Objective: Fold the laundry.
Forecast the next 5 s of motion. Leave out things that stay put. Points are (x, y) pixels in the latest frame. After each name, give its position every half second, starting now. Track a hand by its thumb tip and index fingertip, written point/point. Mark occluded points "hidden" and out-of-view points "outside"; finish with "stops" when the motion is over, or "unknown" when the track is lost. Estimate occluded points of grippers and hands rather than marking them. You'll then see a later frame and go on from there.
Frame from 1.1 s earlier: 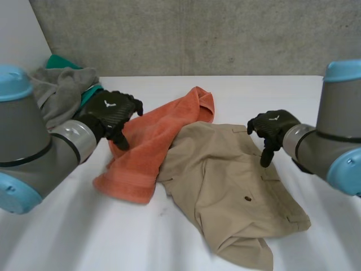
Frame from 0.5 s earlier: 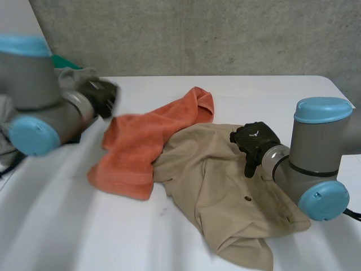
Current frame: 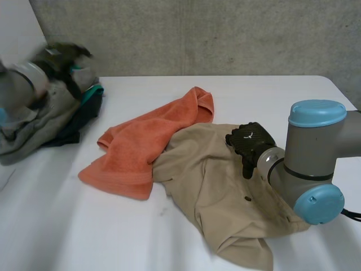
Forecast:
orange towel: (146, 145) (119, 116) (81, 99) (49, 116) (51, 124) stops
khaki shorts: (223, 185) (223, 185) (223, 185) (223, 185) (223, 185) (205, 158) (193, 152) (187, 164) (186, 162) (176, 141) (154, 94)
left robot hand: (79, 98)/(91, 56) (58, 73)/(63, 42) (41, 53)/(41, 32) outside (168, 180)/(184, 147) (152, 120)/(158, 94) (128, 105)/(133, 74) (103, 128)/(112, 85) (134, 202)/(143, 168) (145, 178)/(148, 159) outside
right robot hand: (247, 177)/(228, 143) (248, 179)/(229, 146) (249, 180)/(229, 148) (250, 178)/(232, 149) (253, 175)/(238, 149) (256, 139)/(245, 117) (256, 143)/(242, 113) (254, 181)/(234, 133) (237, 227)/(221, 189) (243, 195)/(230, 171) outside

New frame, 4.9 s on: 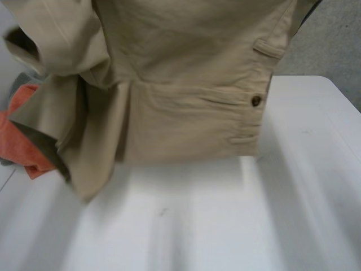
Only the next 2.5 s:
khaki shorts: (151, 79) (164, 156) (164, 155) (165, 154) (185, 174) (205, 193)
left robot hand: outside (117, 73)/(117, 23) (110, 134)/(117, 95) (102, 195)/(117, 167) (107, 241)/(126, 220) (115, 262)/(134, 245)
right robot hand: outside (244, 80)/(252, 24) (242, 128)/(241, 86) (240, 175)/(229, 148) (269, 219)/(253, 204) (299, 244)/(280, 235)

